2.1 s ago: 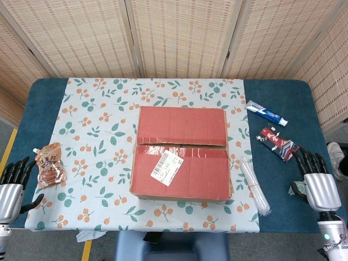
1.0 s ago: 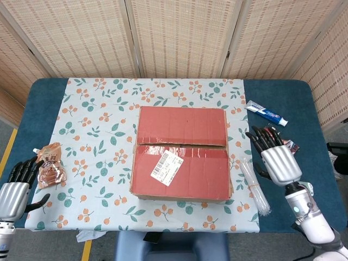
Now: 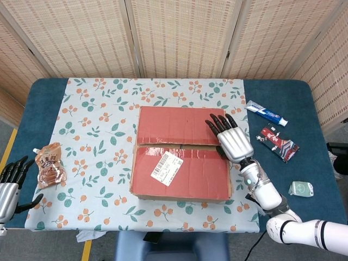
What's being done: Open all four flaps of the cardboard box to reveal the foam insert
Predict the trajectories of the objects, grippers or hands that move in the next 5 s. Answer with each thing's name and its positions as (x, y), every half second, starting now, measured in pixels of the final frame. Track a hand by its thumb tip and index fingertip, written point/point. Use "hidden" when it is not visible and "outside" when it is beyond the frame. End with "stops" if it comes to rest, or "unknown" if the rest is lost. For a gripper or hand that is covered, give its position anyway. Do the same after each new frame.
red and brown cardboard box: (182, 154) (182, 154) (182, 145) (182, 148) (182, 154) (182, 153) (182, 153) (182, 153) (182, 153) (182, 156) (184, 164)
left robot hand: (43, 195)/(34, 160) (42, 194)/(32, 160) (40, 192)/(30, 159) (39, 191)/(30, 158) (42, 192)/(33, 159) (43, 192)/(36, 159) (44, 192)/(38, 159) (45, 192)/(39, 159) (45, 192)/(39, 160) (47, 193)/(42, 160) (48, 194)/(43, 161)
right robot hand: (217, 147)/(206, 121) (215, 132)/(206, 99) (221, 99)/(218, 66) (222, 93)/(219, 61) (224, 128)/(216, 98) (227, 150)/(220, 131) (226, 157)/(219, 143) (224, 164)/(216, 149) (227, 175)/(217, 154) (233, 202)/(219, 183) (237, 243)/(226, 234)

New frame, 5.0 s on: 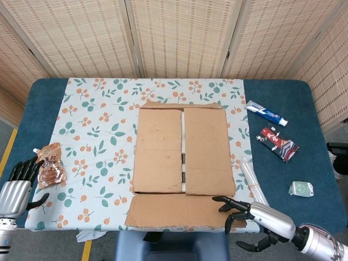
red and brown cardboard box: (184, 164) (184, 164) (184, 169) (184, 166) (184, 166) (184, 166) (184, 166) (184, 166) (186, 166) (194, 164) (196, 164)
left robot hand: (48, 194)/(43, 161) (48, 193)/(43, 160) (48, 193)/(43, 161) (48, 194)/(43, 161) (48, 194)/(43, 161) (47, 194)/(42, 161) (46, 193)/(40, 160) (44, 193)/(37, 160) (44, 193)/(37, 160) (46, 194)/(41, 161) (55, 188)/(57, 163)
right robot hand: (237, 243)/(226, 234) (238, 246)/(224, 234) (241, 251)/(216, 214) (243, 235)/(220, 202) (214, 183)/(208, 170) (183, 173)/(180, 161) (173, 167)/(171, 156) (174, 160)/(174, 153) (186, 151)/(185, 143) (220, 144)/(221, 136) (258, 155)/(259, 144)

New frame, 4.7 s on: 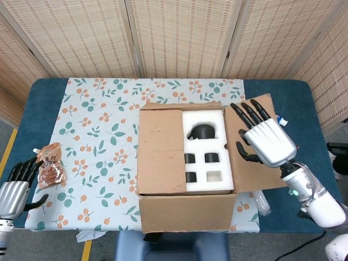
red and brown cardboard box: (198, 163) (195, 164) (191, 165) stops
left robot hand: (48, 194)/(43, 161) (59, 184)/(67, 165) (77, 175)/(93, 171) (130, 170)/(141, 173) (164, 159)/(174, 163) (181, 150)/(190, 152) (183, 148)/(188, 149) (180, 148)/(184, 149) (177, 148)/(181, 148) (176, 144)/(179, 142) (170, 132)/(174, 126)
right robot hand: (237, 142)/(241, 135) (272, 163)/(270, 150) (301, 182)/(295, 165) (331, 194)/(323, 175) (339, 189)/(340, 171) (342, 184)/(338, 166) (341, 181)/(331, 164) (340, 180)/(330, 164) (339, 181)/(329, 164) (337, 182)/(328, 165) (336, 184)/(327, 166)

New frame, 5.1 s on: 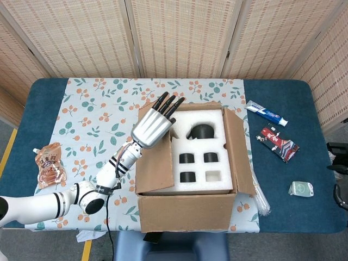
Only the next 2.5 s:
red and brown cardboard box: (190, 165) (190, 164) (174, 161) (174, 161) (181, 163) (181, 163)
left robot hand: (169, 129)/(172, 123) (146, 113)/(152, 104) (110, 107)/(117, 94) (83, 109)/(91, 91) (56, 142)/(61, 119) (36, 185)/(35, 158)
right robot hand: (336, 184)/(327, 166) (330, 183)/(320, 167) (331, 184)/(321, 168) (331, 184)/(322, 167) (321, 182)/(317, 161) (308, 181)/(309, 155)

